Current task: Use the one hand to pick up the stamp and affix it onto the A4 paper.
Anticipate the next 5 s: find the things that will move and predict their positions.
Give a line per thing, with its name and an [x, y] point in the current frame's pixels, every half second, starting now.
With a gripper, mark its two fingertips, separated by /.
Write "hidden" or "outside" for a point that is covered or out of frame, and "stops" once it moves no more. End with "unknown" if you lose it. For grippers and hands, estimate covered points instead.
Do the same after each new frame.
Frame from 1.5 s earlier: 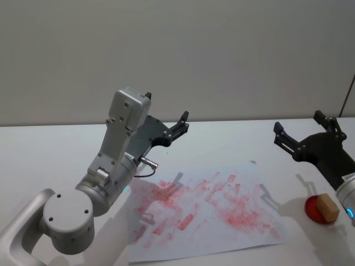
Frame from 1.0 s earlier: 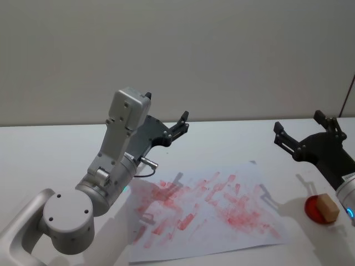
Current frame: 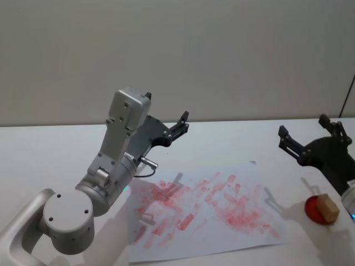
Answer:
wooden block stamp: [327, 208] [327, 208] [327, 208] [327, 208] [327, 208] [327, 208] [325, 208] [319, 202] [291, 178] [254, 175] [242, 192]
robot's right gripper: [283, 132]/[321, 121] [307, 164]/[347, 155] [318, 184]/outside [310, 205]/[348, 198] [307, 215]/[344, 208] [310, 216]/[335, 210] [318, 215]/[327, 214] [315, 209]/[323, 207] [289, 187]/[297, 184] [252, 183]/[258, 179] [229, 203]/[235, 198]

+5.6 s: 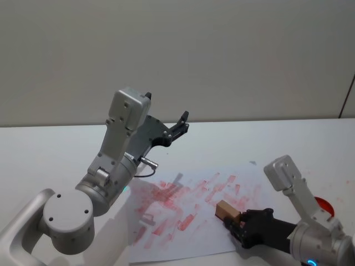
wooden block stamp: [228, 213] [231, 211] [241, 193] [272, 175] [320, 187] [349, 196] [346, 194] [335, 196] [328, 195] [321, 202] [313, 215]
robot's right gripper: [228, 223]/[233, 219] [229, 225]/[235, 220] [236, 202]/[241, 197] [268, 182]/[275, 177] [315, 196]/[324, 192] [352, 210]/outside [346, 202]/[354, 198] [331, 206]/[339, 203] [325, 204]/[332, 201] [317, 201]/[330, 196] [307, 204]/[336, 192]

